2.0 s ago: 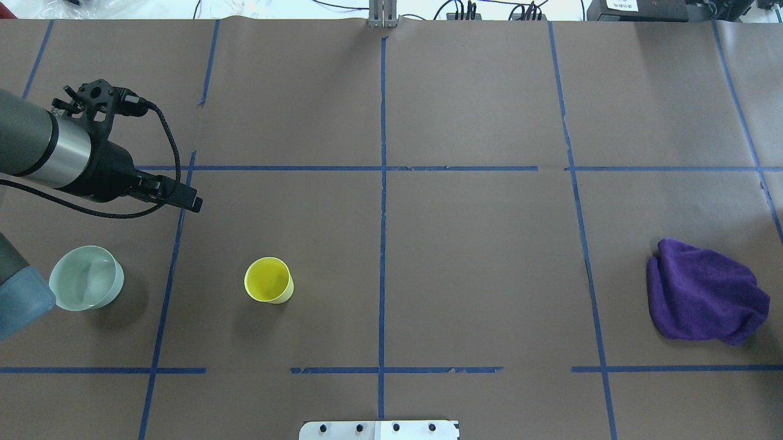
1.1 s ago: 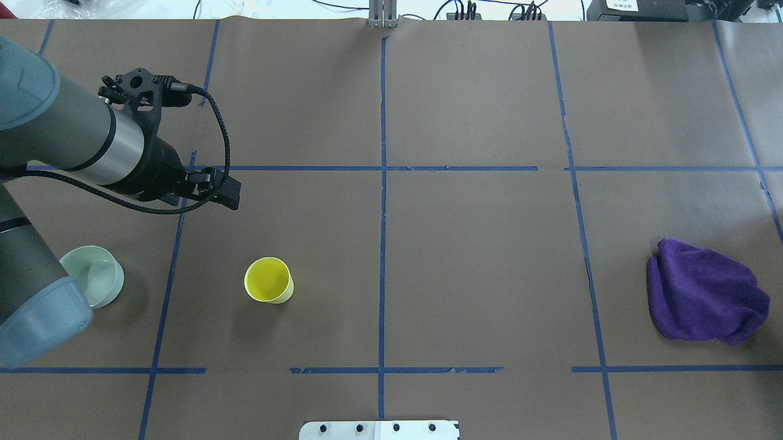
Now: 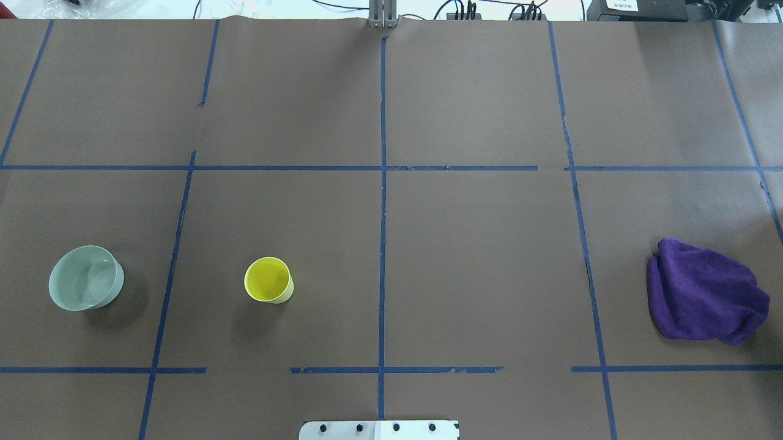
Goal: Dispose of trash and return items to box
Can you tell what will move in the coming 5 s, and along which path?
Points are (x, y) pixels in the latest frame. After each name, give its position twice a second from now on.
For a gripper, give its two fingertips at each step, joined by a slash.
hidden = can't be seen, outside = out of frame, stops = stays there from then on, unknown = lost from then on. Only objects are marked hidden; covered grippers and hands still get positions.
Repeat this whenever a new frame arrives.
yellow plastic cup: (269, 280) (269, 280) (269, 280) (269, 280) (269, 280) (269, 280) (269, 280) (269, 280) (269, 280) (269, 280) (225, 260)
robot's left gripper: outside outside outside outside (14, 174)/(63, 179) (169, 249)/(218, 248) (204, 264)/(252, 261) (218, 276)/(265, 275) (224, 282)/(270, 282) (236, 285)/(273, 285) (259, 283)/(262, 283)

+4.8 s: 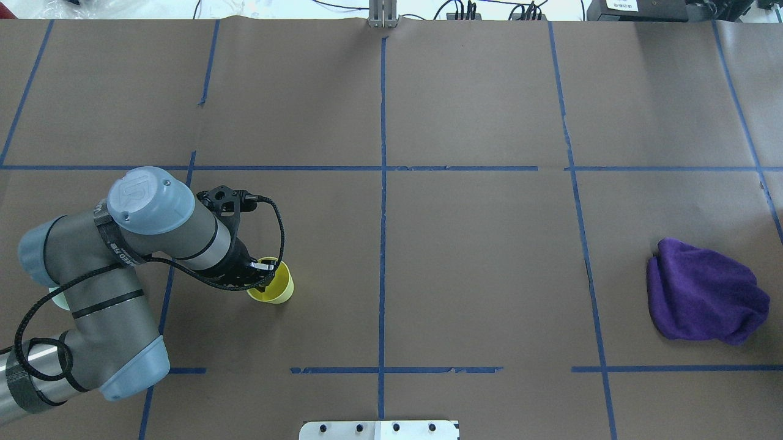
yellow plastic cup: (269, 280) (169, 234) (77, 192) hidden hidden hidden hidden hidden hidden hidden hidden
robot's left gripper: (250, 286)/(267, 286) (230, 254)/(232, 254) (54, 190)/(56, 190) outside outside outside outside outside outside outside outside
robot's right gripper: outside outside outside outside outside outside outside outside (781, 167)/outside (749, 232)/outside (723, 276)/(767, 274)

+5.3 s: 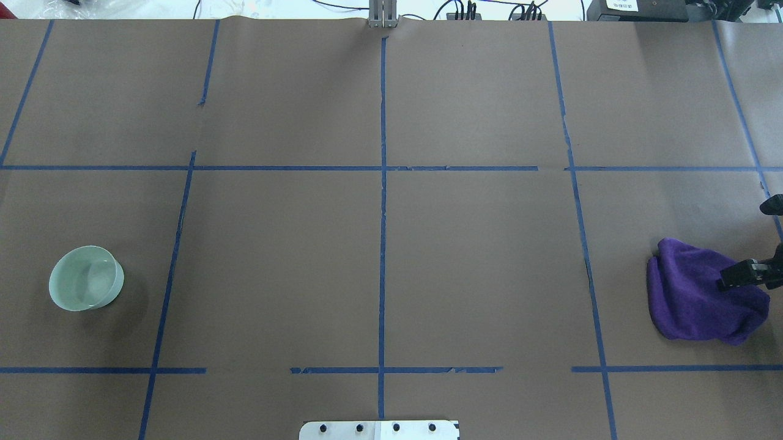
purple cloth: (703, 293) (702, 293) (694, 287) (717, 242) (759, 203) hidden hidden hidden hidden hidden hidden
robot's left gripper: outside outside outside outside outside/(20, 213) outside/(22, 214) outside/(25, 217) (3, 229)/(42, 236) (39, 269)/(80, 279) (40, 285)/(76, 295) (65, 287)/(71, 288)
robot's right gripper: (722, 285)/(767, 283) (724, 292)/(756, 290) (731, 280)/(732, 280) (774, 215)/(774, 215) outside outside outside outside outside outside outside

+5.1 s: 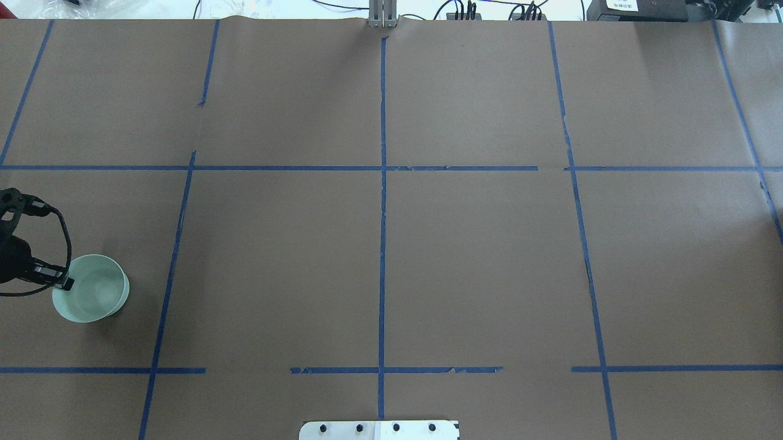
pale green bowl: (91, 288) (34, 247) hidden hidden hidden hidden hidden hidden hidden hidden hidden
robot's left gripper: (68, 286)/(72, 287) (25, 244)/(26, 245) outside outside outside outside outside outside outside outside outside

